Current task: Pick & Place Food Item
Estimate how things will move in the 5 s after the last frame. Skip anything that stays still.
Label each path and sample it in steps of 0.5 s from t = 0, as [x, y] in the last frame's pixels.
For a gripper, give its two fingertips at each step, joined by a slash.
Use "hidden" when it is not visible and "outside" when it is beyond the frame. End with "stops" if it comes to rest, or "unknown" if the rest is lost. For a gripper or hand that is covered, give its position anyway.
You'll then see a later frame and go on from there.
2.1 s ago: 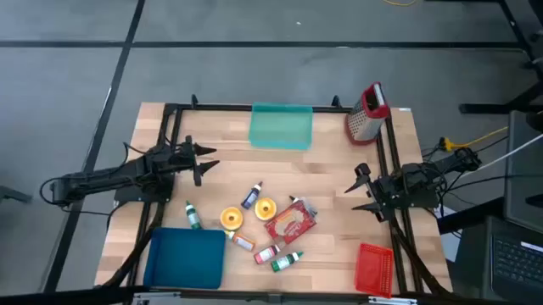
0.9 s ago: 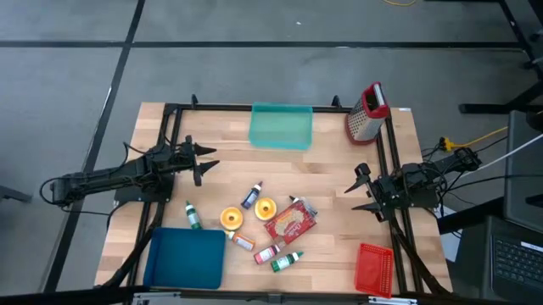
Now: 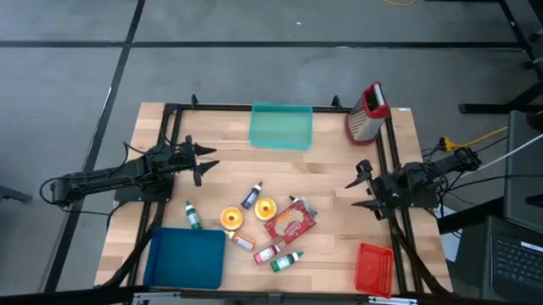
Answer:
robot's left gripper: [217, 151]/[220, 161] [212, 139]/[217, 150] [215, 144]/[219, 154] [210, 133]/[215, 142] [214, 140]/[218, 149] [217, 148]/[220, 157] [221, 151]/[224, 160] stops
robot's right gripper: [352, 204]/[345, 188] [346, 188]/[345, 171] [356, 175]/[353, 160] [341, 168]/[343, 155] [336, 165]/[339, 153] [331, 161]/[336, 148] [303, 168]/[307, 157] [301, 200]/[305, 192] [301, 207]/[304, 198] stops

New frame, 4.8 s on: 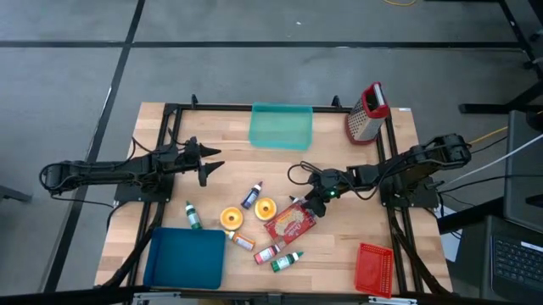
red snack packet: [290, 223] [289, 223] [290, 219] [268, 202] [266, 147] [267, 127] [266, 123] [266, 124] [266, 130] [269, 135] [268, 136]
orange toy donut: [266, 208] [266, 208] [266, 208] hidden [266, 192] stops
robot's left gripper: [222, 152]/[225, 162] [222, 152]/[225, 162] [222, 152]/[225, 162] [222, 149]/[225, 159] [221, 147]/[225, 158] [221, 147]/[225, 158] [221, 148]/[225, 158] [221, 148]/[225, 158] [221, 149]/[225, 159] [221, 149]/[225, 159] [218, 138]/[223, 149]
robot's right gripper: [301, 207]/[304, 199] [299, 207]/[302, 200] [298, 200]/[298, 199] [271, 185]/[271, 185] [270, 135]/[270, 135] [275, 115]/[275, 115] [274, 106]/[274, 106] [276, 110]/[276, 110] [281, 119]/[281, 119] [284, 127]/[286, 126] [285, 112]/[294, 105]

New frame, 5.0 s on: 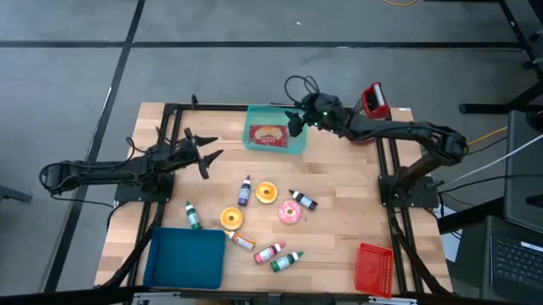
robot's left gripper: [218, 138]/[223, 149] [228, 137]/[232, 149] [255, 155]/[257, 168] [258, 163]/[262, 176] [252, 158]/[256, 170] [232, 159]/[236, 170] [233, 166]/[236, 178] [240, 172]/[241, 185] stops
robot's right gripper: [285, 112]/[294, 105] [280, 127]/[285, 115] [283, 175]/[283, 162] [292, 204]/[295, 191] [280, 193]/[284, 181] [272, 188]/[276, 177] [271, 187]/[276, 177] [269, 186]/[274, 177] [266, 192]/[271, 183] [259, 186]/[260, 185] [278, 184]/[278, 183]

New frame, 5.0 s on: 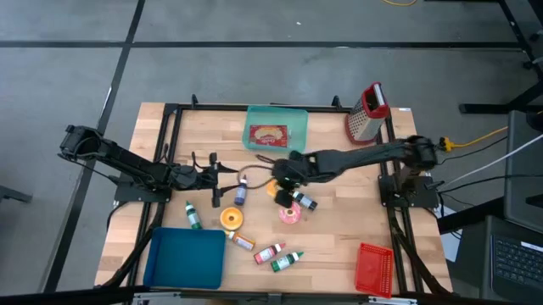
orange toy donut: [276, 189] [328, 213] [361, 243] [363, 250] [365, 258] [367, 264] [367, 264] [367, 265] [367, 266] stops
robot's right gripper: [278, 184]/[278, 183] [335, 211]/[335, 211] [365, 244]/[366, 244] [381, 253]/[382, 253] [379, 260]/[380, 260] [374, 264]/[379, 261] [370, 262]/[383, 255] [367, 253]/[380, 247] [373, 251]/[374, 250] [365, 264]/[366, 264] [365, 260]/[366, 260]

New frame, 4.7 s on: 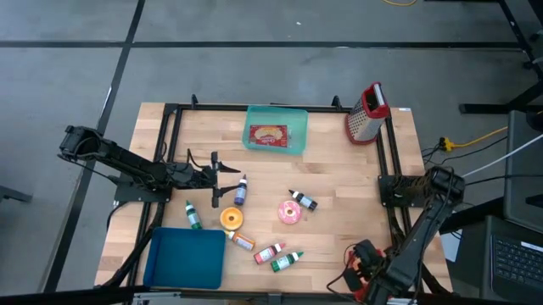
orange toy donut: [232, 218] [232, 218] [232, 218] [232, 218] [232, 218] [232, 218] [232, 218] [234, 217] [244, 212] [255, 208] [313, 225]
robot's left gripper: [241, 172]/[242, 185] [241, 172]/[242, 185] [242, 172]/[242, 185] [239, 188]/[238, 200] [230, 186]/[231, 198] [226, 174]/[229, 186] stops
robot's right gripper: [364, 267]/[364, 266] [351, 252]/[353, 251] [306, 215]/[313, 209] [274, 196]/[280, 188] [265, 201]/[270, 192] [248, 212]/[252, 204] [235, 218]/[239, 211] [235, 215]/[238, 210] [235, 210]/[235, 210] [261, 205]/[261, 205] [328, 222]/[328, 222]

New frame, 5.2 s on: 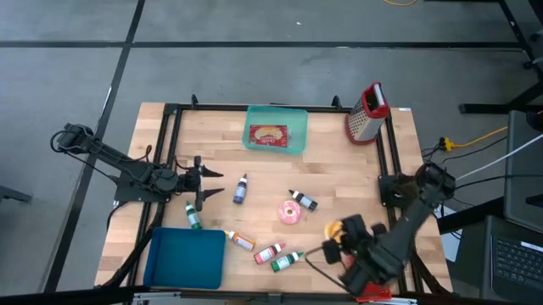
orange toy donut: hidden [364, 269] [363, 269] [361, 269] [360, 267] [359, 266] [357, 265] stops
orange toy donut: [336, 231] [344, 238] [350, 249] [357, 261] [361, 267] stops
red plastic basket: [370, 275] [370, 275] [369, 275] [367, 275] [365, 274] [364, 273] [362, 272] stops
robot's right gripper: [343, 235]/[343, 235] [351, 243]/[351, 243] [369, 262]/[369, 262] [373, 271]/[373, 271] [367, 265]/[367, 265] [366, 267]/[366, 267] [366, 269]/[368, 268] [360, 268]/[372, 262] [330, 241]/[341, 234] [283, 221]/[289, 210] [278, 216]/[283, 205]

